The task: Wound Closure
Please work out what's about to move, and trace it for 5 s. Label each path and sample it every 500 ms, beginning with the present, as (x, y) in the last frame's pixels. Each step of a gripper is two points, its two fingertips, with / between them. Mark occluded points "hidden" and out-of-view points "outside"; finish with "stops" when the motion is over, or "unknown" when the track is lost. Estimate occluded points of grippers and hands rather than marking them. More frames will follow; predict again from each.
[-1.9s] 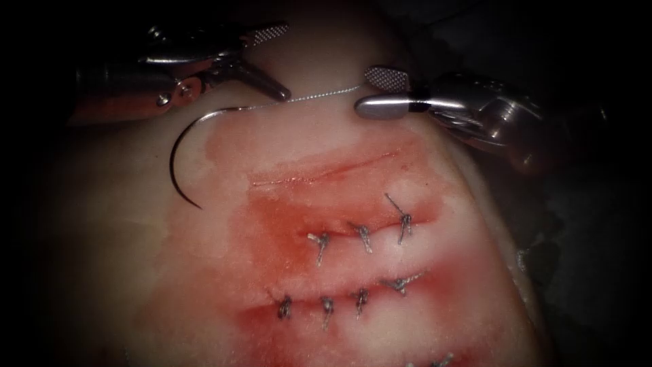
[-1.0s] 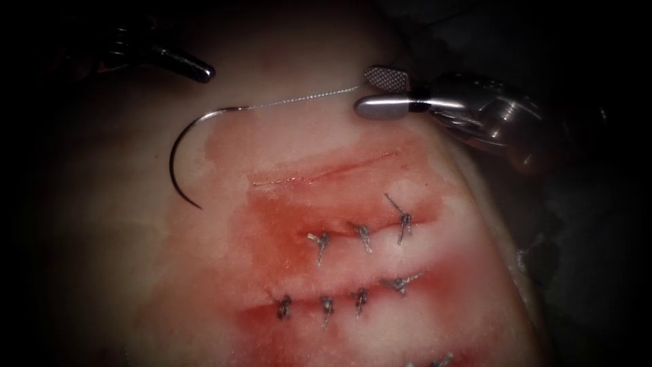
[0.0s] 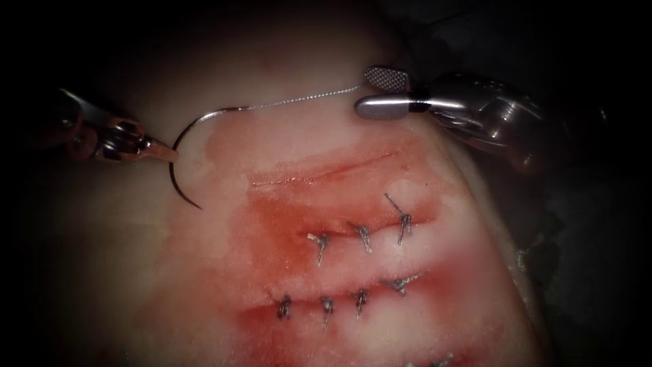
curved suture needle: (194, 145) (194, 145) (199, 151) (213, 124) (210, 113) (209, 109) (211, 117) (228, 117) (287, 105) (302, 109) (295, 117)
braided suture thread: (359, 88) (359, 88) (373, 135) (363, 44) (379, 43) (391, 37) (397, 21) (366, 7) (319, 12) (395, 23) (434, 65)
left gripper: (177, 158)/(175, 154) (183, 172)/(182, 167) (192, 160)/(191, 155) (210, 147)/(210, 141) (207, 140)/(208, 134) (205, 139)/(207, 132) (207, 146)/(208, 140) (223, 148)/(225, 141) (287, 147)/(290, 136) (290, 146)/(293, 134) (280, 139)/(283, 128)
right gripper: (356, 107)/(366, 74) (356, 107)/(366, 74) (356, 107)/(366, 74) (323, 90)/(338, 47) (311, 76)/(331, 38) (305, 68)/(327, 33) outside outside (285, 93)/(306, 63) (304, 87)/(325, 61) (302, 101)/(320, 74)

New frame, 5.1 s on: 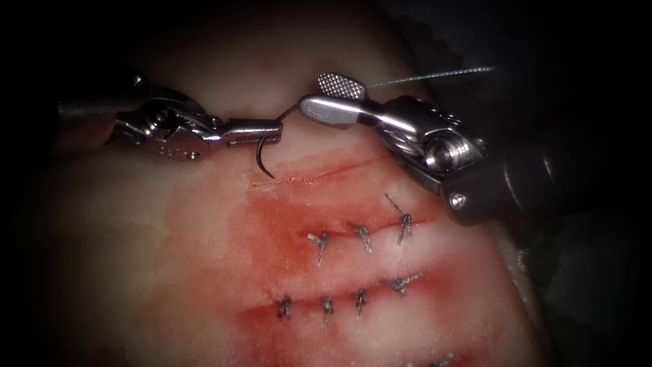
curved suture needle: (293, 118) (295, 116) (297, 114) (299, 113) (303, 111) (315, 109) (328, 117) (317, 126) (329, 135) (333, 116) (320, 117)
braided suture thread: (440, 74) (408, 56) (377, 37) (351, 22) (353, 21) (361, 20) (372, 23) (373, 29) (399, 35) (412, 29) (409, 31)
left gripper: (278, 138)/(281, 126) (286, 138)/(284, 126) (294, 138)/(288, 125) (301, 137)/(291, 124) (304, 137)/(294, 124) (301, 121)/(281, 103) (282, 84)/(250, 59) (240, 80)/(242, 66) (249, 119)/(250, 103) (284, 164)/(288, 139) (301, 182)/(307, 159)
right gripper: (300, 105)/(318, 79) (303, 98)/(320, 74) (306, 91)/(323, 69) (307, 84)/(324, 64) (305, 74)/(316, 61) (313, 70)/(317, 63) (326, 73)/(330, 63) (327, 81)/(332, 66) (343, 91)/(345, 77) (352, 74)/(354, 61) (339, 78)/(340, 64)

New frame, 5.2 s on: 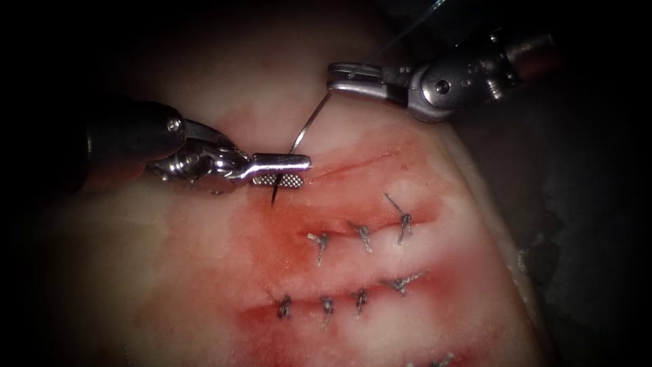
curved suture needle: (311, 122) (295, 127) (319, 122) (318, 123) (327, 122) (336, 121) (338, 114) (339, 106) (313, 95) (292, 88) (289, 98)
braided suture thread: (404, 34) (386, 34) (354, 20) (360, 22) (366, 22) (372, 22) (377, 20) (383, 17) (396, 51) (405, 83) (403, 103)
left gripper: (303, 181)/(310, 162) (307, 172)/(311, 163) (337, 163)/(340, 154) (336, 163)/(339, 154) (340, 164)/(346, 149) (344, 165)/(352, 144) (306, 143)/(314, 141) (268, 121)/(275, 138) (293, 175)/(294, 178) (311, 214)/(306, 207) (296, 198)/(290, 193)
right gripper: (328, 85)/(329, 69) (323, 97)/(341, 32) (302, 98)/(332, 37) (312, 99)/(339, 39) (324, 83)/(341, 46) (336, 67)/(342, 53) (337, 58)/(343, 43) (338, 48)/(344, 33) (316, 48)/(321, 33) (297, 52)/(301, 36) (294, 65)/(298, 48)

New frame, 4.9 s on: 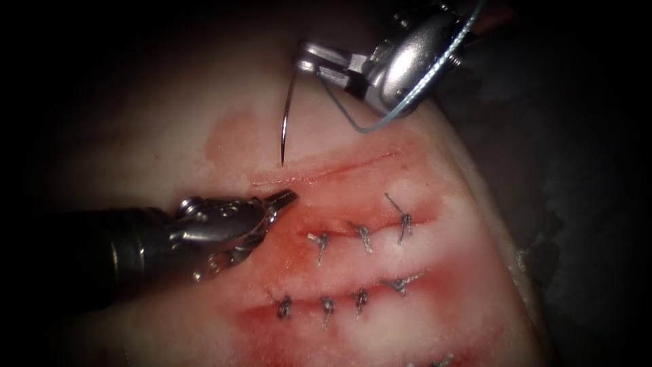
curved suture needle: (290, 97) (282, 103) (290, 105) (284, 111) (278, 116) (275, 122) (271, 126) (267, 128) (267, 130) stops
braided suture thread: (405, 103) (393, 104) (381, 111) (364, 130) (347, 149) (339, 163) (332, 170) (326, 176) (327, 181) (329, 186) (331, 191)
left gripper: (297, 197)/(291, 192) (288, 202)/(284, 198) stops
right gripper: (296, 63)/(301, 47) (285, 70)/(290, 54) (287, 76)/(291, 60) (275, 83)/(278, 68) (262, 89)/(265, 77) (258, 98)/(260, 85) (252, 103)/(254, 90) (248, 106)/(250, 94) (247, 112)/(249, 100) (246, 116)/(247, 104) (245, 120)/(245, 108)

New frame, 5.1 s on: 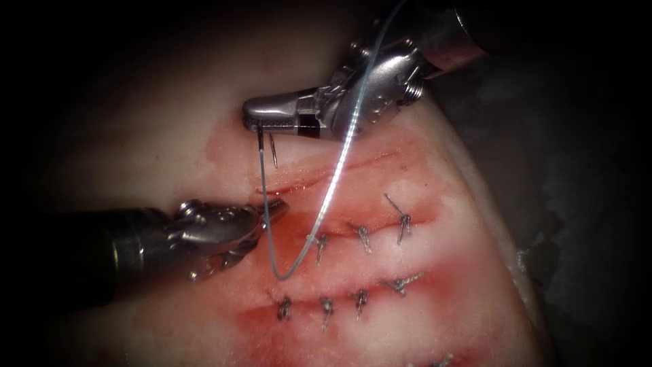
braided suture thread: (331, 192) (332, 196) (333, 199) (335, 202) (335, 203) (339, 203) (337, 205) (336, 206) (337, 206) (333, 206) (329, 211)
right gripper: (244, 120)/(244, 109) (244, 125)/(244, 114) (245, 128)/(245, 117) (245, 131)/(245, 120) (242, 129)/(242, 117) (242, 132)/(242, 119) (243, 134)/(243, 122) (243, 136)/(243, 124) (241, 138)/(241, 126) stops

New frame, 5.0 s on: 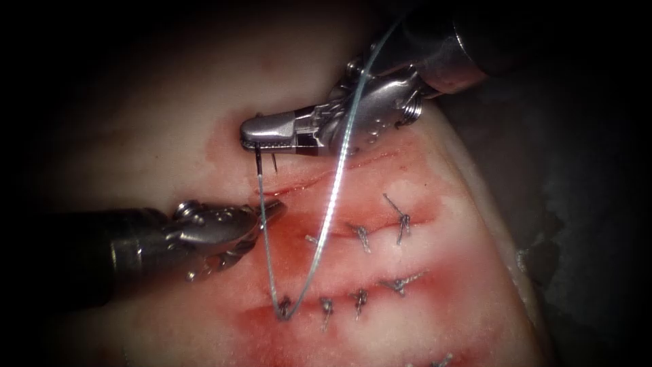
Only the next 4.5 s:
curved suture needle: (265, 145) (267, 157) (265, 149) (264, 146) (264, 147) (266, 151) (268, 153) (277, 156) (283, 166) (285, 172)
braided suture thread: (329, 211) (329, 219) (325, 202) (325, 192) (324, 183) (319, 161) (323, 113) (323, 55) (311, 43) (300, 43)
left gripper: (284, 206)/(280, 201) (283, 206)/(279, 201) (285, 210)/(281, 204) (286, 211)/(282, 206) (285, 212)/(281, 207) (283, 214)/(279, 208) (283, 215)/(279, 209) (283, 216)/(279, 210) (283, 231)/(281, 225) (272, 209)/(273, 198)
right gripper: (241, 142)/(241, 129) (243, 155)/(242, 144) (241, 144)/(241, 131) (241, 138)/(241, 125) (242, 135)/(242, 120) (243, 130)/(243, 114) (244, 121)/(245, 104) (254, 115)/(255, 99) (261, 124)/(261, 109) (264, 129)/(263, 115)

